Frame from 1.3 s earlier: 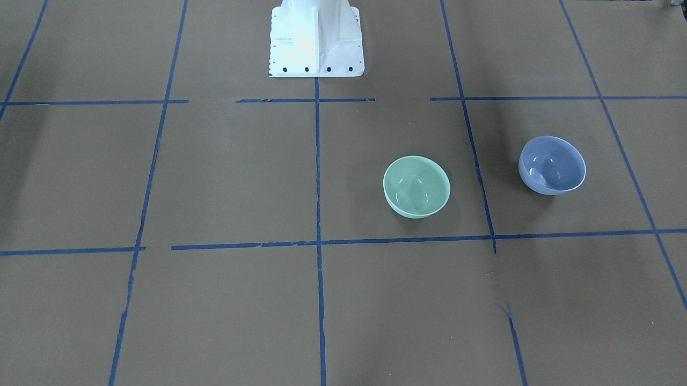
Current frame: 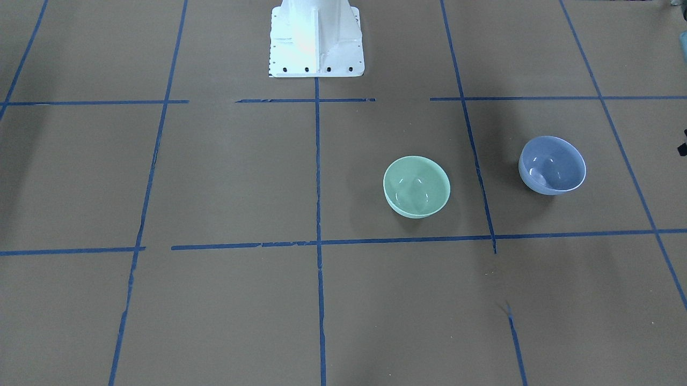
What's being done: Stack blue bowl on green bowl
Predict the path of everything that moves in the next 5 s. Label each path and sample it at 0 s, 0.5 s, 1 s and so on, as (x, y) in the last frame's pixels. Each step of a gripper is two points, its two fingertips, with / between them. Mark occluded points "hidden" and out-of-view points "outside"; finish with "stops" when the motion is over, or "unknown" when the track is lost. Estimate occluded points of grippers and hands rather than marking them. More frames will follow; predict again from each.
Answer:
blue bowl: (552, 165) (552, 165) (552, 165) (552, 165) (559, 161) (580, 148) (602, 136) (605, 133) (542, 146) (480, 160) (426, 172)
robot's left gripper: outside/(682, 152) (650, 158)/(613, 157) (610, 165)/(576, 165) (594, 166)/(564, 167) (577, 167)/(573, 167) (584, 151)/(583, 151) (639, 137)/(637, 137) (634, 131)/(632, 131) (530, 133)/(528, 133) (470, 158)/(469, 158) (454, 167)/(453, 167)

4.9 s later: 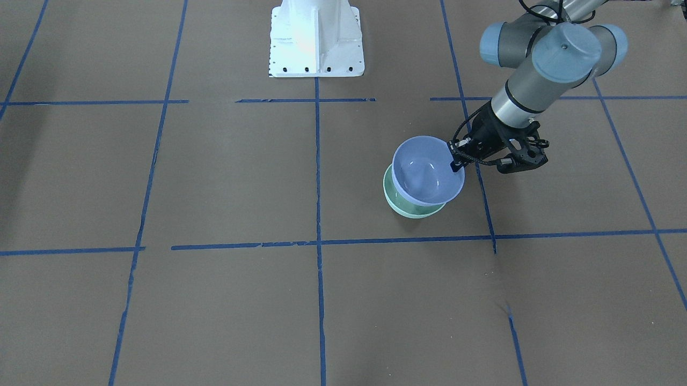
blue bowl: (427, 172) (422, 175) (420, 180) stops
robot's left gripper: (455, 167)/(454, 167) (452, 166)/(450, 167) (459, 163)/(439, 165) (484, 161)/(447, 159) (612, 182)/(564, 175) outside/(676, 165) outside outside stops

